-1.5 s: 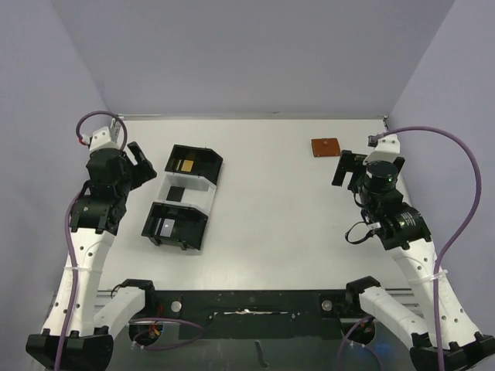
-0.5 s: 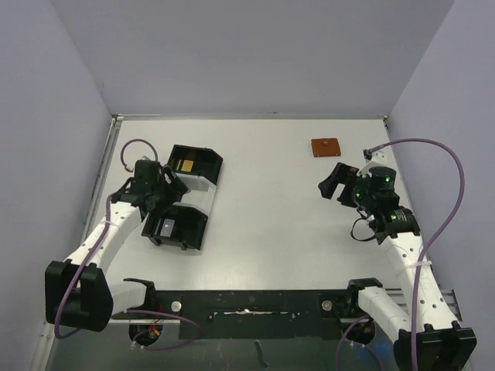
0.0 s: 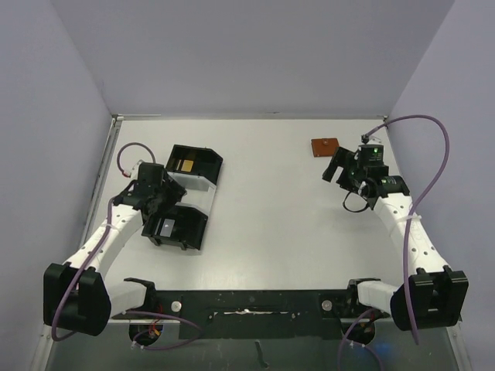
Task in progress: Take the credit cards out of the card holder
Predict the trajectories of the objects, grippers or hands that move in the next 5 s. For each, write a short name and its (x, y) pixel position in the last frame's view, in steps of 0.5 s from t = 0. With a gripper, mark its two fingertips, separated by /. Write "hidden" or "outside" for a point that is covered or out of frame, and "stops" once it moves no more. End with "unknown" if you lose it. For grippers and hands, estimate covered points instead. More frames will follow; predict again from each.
brown leather card holder: (326, 147) (326, 147) (326, 147) (326, 147) (326, 147) (326, 147) (326, 147) (322, 160) (306, 216) (296, 239) (296, 239)
black and white three-compartment tray: (184, 197) (191, 194) (198, 191) (214, 184) (225, 179) stops
gold card: (186, 165) (198, 164) (210, 162) (238, 165) (254, 167) (261, 171) (261, 171) (261, 171) (261, 171) (261, 171) hidden
black card: (176, 194) (181, 189) (187, 185) (207, 177) (221, 173) (227, 172) stops
silver card: (166, 227) (164, 220) (163, 214) (177, 196) (189, 183) (193, 178) stops
robot's left gripper: (175, 205)/(185, 194) (176, 206)/(183, 198) (179, 198)/(183, 194) (193, 186)/(197, 184) (204, 177)/(208, 176) (206, 176)/(213, 175) (185, 166)/(203, 162) (173, 181)/(190, 175) (184, 187)/(199, 182) (182, 193)/(198, 186) (160, 195)/(178, 185)
robot's right gripper: (325, 174)/(349, 185) (326, 169)/(350, 180) (332, 168)/(357, 178) (340, 163)/(364, 174) (335, 148)/(358, 158) (324, 133)/(345, 140) (321, 128)/(341, 133) (314, 147)/(331, 148) (293, 203)/(311, 201) (275, 198)/(294, 197) (243, 170)/(261, 169)

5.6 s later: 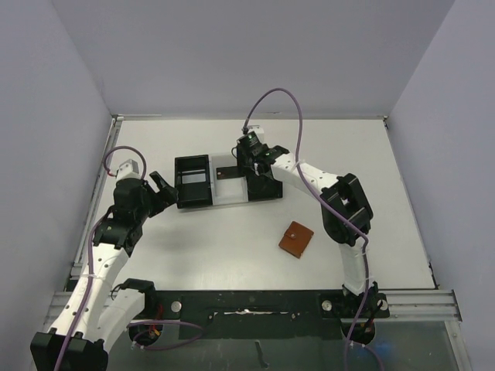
brown leather card holder: (296, 239) (296, 239) (296, 239) (296, 239) (296, 239) (296, 239) (293, 240) (278, 243) (271, 244) stops
black and white three-compartment tray: (228, 179) (242, 183) (264, 192) (272, 186) stops
black card: (227, 172) (242, 176) (264, 185) (271, 180) stops
silver card: (193, 178) (207, 178) (229, 184) (237, 181) stops
robot's left gripper: (157, 201)/(175, 190) (162, 202)/(181, 193) (177, 205)/(193, 195) (188, 208)/(202, 198) (182, 200)/(196, 192) (194, 209)/(208, 202) (230, 220)/(246, 220) (237, 222)/(252, 224) (266, 231)/(276, 235) (264, 237)/(271, 240) (263, 238)/(269, 241)
robot's right gripper: (242, 171)/(251, 170) (254, 175)/(258, 175) (281, 189)/(285, 189) (289, 182)/(294, 182) (283, 182)/(296, 181) (299, 189)/(319, 194) (305, 228)/(315, 235) (287, 238)/(290, 240) (280, 238)/(283, 239) (283, 237)/(287, 240) (278, 235)/(281, 237)

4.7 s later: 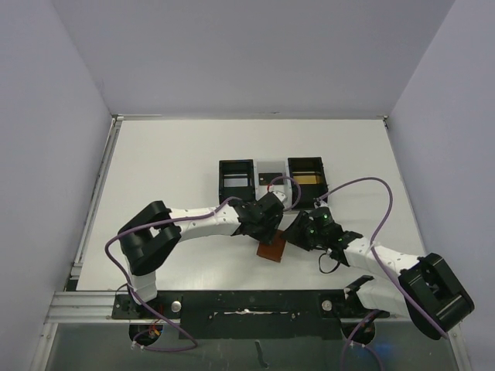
robot's left gripper: (264, 237)/(271, 240) (262, 238)/(267, 240) (262, 238)/(270, 242) (263, 238)/(266, 240) (249, 233)/(250, 234) (246, 236)/(251, 238) (246, 237)/(251, 238) (255, 236)/(255, 236) (257, 229)/(257, 229) (260, 229)/(260, 229) (266, 232)/(266, 232)
robot's right gripper: (281, 236)/(287, 239) (279, 237)/(280, 237) (280, 239)/(280, 239) (280, 239)/(281, 239) (282, 239)/(282, 239) (282, 239)/(282, 239) (281, 239)/(283, 240) (279, 233)/(286, 236) (270, 236)/(282, 241) (264, 228)/(281, 235) (276, 220)/(294, 229)

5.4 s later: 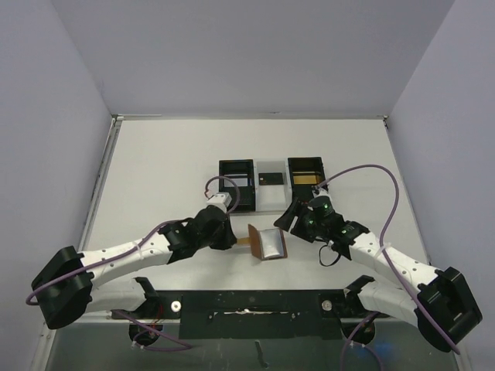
brown leather card holder: (266, 243) (260, 244) stops
robot's left gripper: (236, 240)/(236, 240) (227, 244)/(227, 244) (228, 244)/(228, 244) (229, 244)/(229, 244) (229, 245)/(229, 245) (227, 243)/(227, 243) (220, 241)/(228, 240) (242, 237)/(242, 237) (243, 248)/(244, 248) stops
robot's right gripper: (275, 224)/(289, 231) (269, 232)/(281, 237) (262, 232)/(273, 237) (262, 234)/(273, 240) (257, 235)/(266, 239) (230, 232)/(242, 235) (229, 235)/(242, 240) (235, 235)/(244, 239) (237, 233)/(245, 238) (244, 221)/(255, 226) (256, 229)/(266, 232)

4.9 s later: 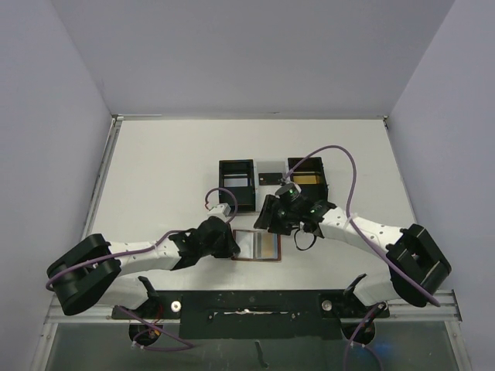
brown leather card holder: (256, 245) (256, 245) (256, 245) (256, 246) (253, 246) (250, 246) (247, 247) (244, 248) (232, 252) (224, 258) (217, 265)
robot's left gripper: (240, 249)/(240, 249) (240, 249)/(240, 249) (240, 250)/(240, 250) (241, 250)/(241, 250) (241, 250)/(241, 250) (242, 252)/(242, 252) (242, 252)/(242, 252) (241, 248)/(241, 248) (229, 242)/(229, 242) (211, 245)/(211, 245) (200, 254)/(200, 254)
robot's right gripper: (255, 226)/(266, 230) (259, 237)/(270, 239) (259, 239)/(271, 242) (259, 240)/(271, 243) (261, 242)/(271, 244) (254, 240)/(262, 241) (248, 237)/(256, 239) (238, 234)/(245, 235) (229, 237)/(236, 239) (221, 240)/(227, 242) (211, 248)/(216, 249)

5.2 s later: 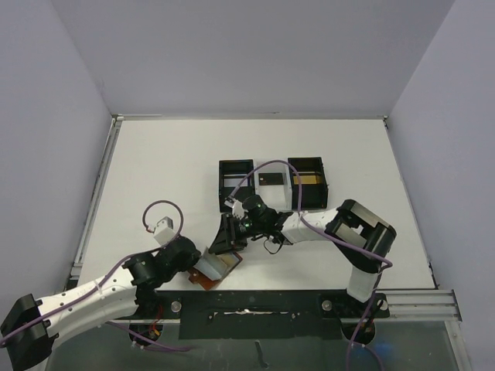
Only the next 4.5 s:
brown leather card holder: (214, 268) (211, 272) (210, 272) (210, 272) (210, 272) (211, 271) (221, 266) (258, 256) stops
robot's left gripper: (200, 253)/(200, 253) (197, 256)/(197, 256) (192, 255)/(192, 255) (182, 257)/(183, 256) (182, 254)/(186, 250) (179, 251)/(183, 246) (177, 251)/(181, 246) (204, 241)/(213, 236) (229, 233)/(233, 232) (259, 244)/(262, 244)
robot's right gripper: (209, 252)/(213, 253) (202, 260)/(206, 261) (197, 269)/(200, 270) (198, 268)/(200, 268) (203, 256)/(208, 254) (205, 263)/(217, 254) (215, 259)/(231, 250) (254, 248)/(274, 244) (257, 242)/(268, 244) (264, 244)/(270, 246)

